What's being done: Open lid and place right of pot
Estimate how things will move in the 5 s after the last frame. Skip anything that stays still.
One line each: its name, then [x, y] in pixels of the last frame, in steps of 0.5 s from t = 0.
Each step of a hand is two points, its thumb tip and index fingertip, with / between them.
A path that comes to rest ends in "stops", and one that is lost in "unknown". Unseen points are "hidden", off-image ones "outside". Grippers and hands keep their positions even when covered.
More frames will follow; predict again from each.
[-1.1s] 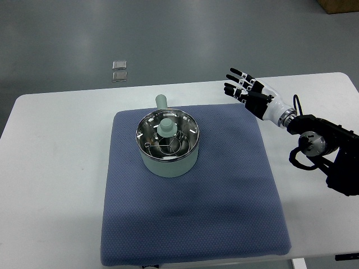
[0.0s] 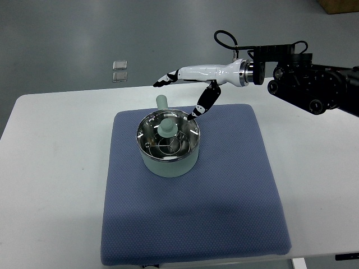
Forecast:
glass lid with green knob: [168, 134] [168, 134] [168, 134] [168, 134] [167, 134] [166, 134] [168, 129] [190, 116] [226, 120] [234, 147] [236, 155]
white and black robot hand: [188, 118]/[154, 86] [189, 131]/[147, 115] [182, 130]/[144, 117] [176, 129]/[148, 122] [173, 128]/[152, 125] [172, 127]/[155, 127] [173, 121]/[157, 120] [197, 108]/[180, 106] [234, 112]/[218, 109] [242, 140]/[227, 136] [234, 116]/[225, 100]

